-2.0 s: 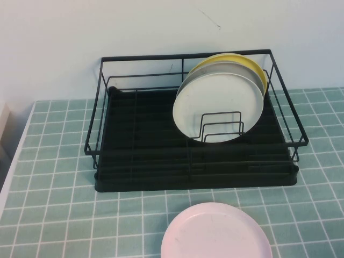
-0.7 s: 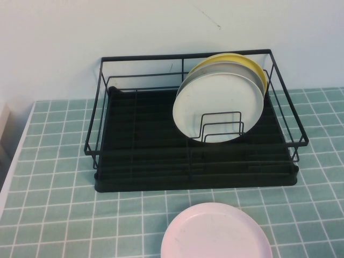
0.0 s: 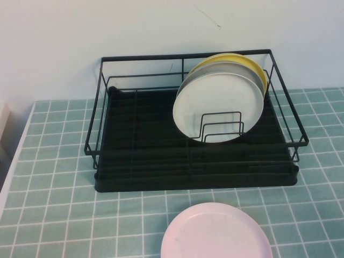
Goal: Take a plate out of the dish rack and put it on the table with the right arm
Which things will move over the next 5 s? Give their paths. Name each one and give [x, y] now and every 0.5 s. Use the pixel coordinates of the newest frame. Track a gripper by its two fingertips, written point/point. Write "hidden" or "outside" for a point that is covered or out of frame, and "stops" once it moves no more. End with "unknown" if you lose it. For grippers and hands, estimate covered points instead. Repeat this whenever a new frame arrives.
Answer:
white plate: [218, 108] [218, 108] [218, 108] [218, 108] [218, 108] [218, 108] [214, 106] [230, 53] [251, 139] [249, 187] [239, 217]
robot's right gripper: outside outside [333, 107]/[333, 107] [263, 77]/[263, 77] [249, 82]/[250, 66] [235, 89]/[234, 71] [229, 90]/[230, 84] [254, 26]/[258, 19] [287, 111]/[289, 109] [292, 203]/[294, 200] [277, 208]/[278, 205]

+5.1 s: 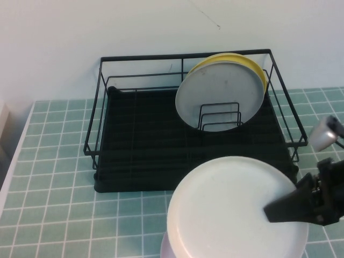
white plate: [238, 223] [224, 234] [221, 242] [216, 252] stops
robot's right gripper: [271, 212]/[272, 208] [253, 222]/[255, 218] [244, 230]/[251, 216] [267, 195]/[269, 182] [293, 160]/[293, 160] outside outside outside outside outside outside

